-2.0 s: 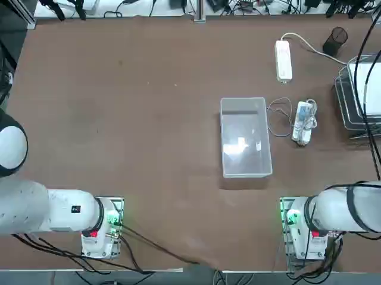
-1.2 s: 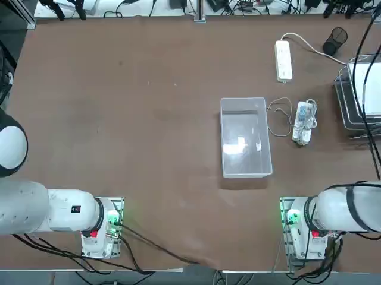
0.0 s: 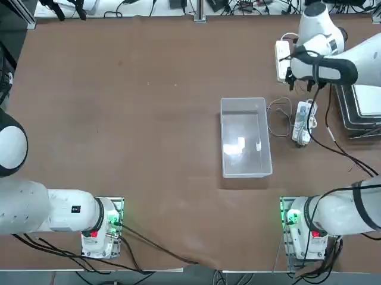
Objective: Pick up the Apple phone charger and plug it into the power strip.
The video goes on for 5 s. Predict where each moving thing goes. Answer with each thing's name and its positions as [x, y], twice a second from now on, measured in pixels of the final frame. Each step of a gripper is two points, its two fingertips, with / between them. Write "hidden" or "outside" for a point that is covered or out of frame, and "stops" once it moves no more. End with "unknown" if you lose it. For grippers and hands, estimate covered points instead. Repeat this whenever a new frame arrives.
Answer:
pale blue phone charger: [304, 112] [304, 112] [304, 112] [304, 112] [304, 112] [304, 112] [303, 112] [303, 111] [303, 110] [303, 103] [298, 80]
right gripper: [291, 90]/[309, 91] [295, 101]/[312, 103] [294, 106]/[311, 108] [295, 110]/[311, 112] [297, 112]/[310, 114] [298, 113]/[308, 115] [298, 113]/[308, 115] [298, 113]/[308, 114] [298, 111]/[308, 111] [299, 103]/[308, 104] [293, 80]/[303, 81]

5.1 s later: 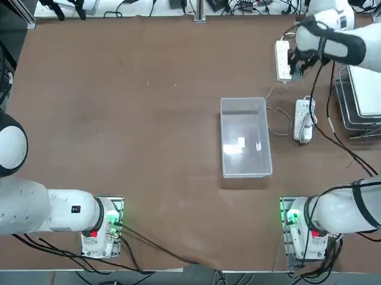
pale blue phone charger: [296, 74] [290, 64] [286, 59] [288, 64] [287, 65] [286, 68] stops
right gripper: [292, 74]/[301, 75] [286, 64]/[295, 65] [282, 58]/[292, 59] [284, 63]/[293, 65] [282, 64]/[291, 65] [282, 66]/[291, 68] stops

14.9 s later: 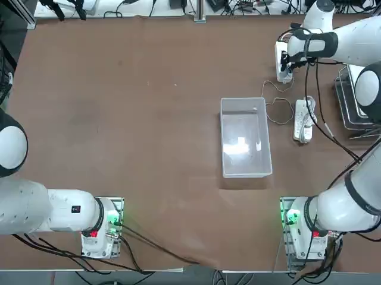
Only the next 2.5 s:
right gripper: [282, 71]/[290, 72] [281, 72]/[291, 74] [280, 67]/[295, 71] [288, 51]/[304, 53] [301, 36]/[319, 37] [315, 22]/[336, 21]

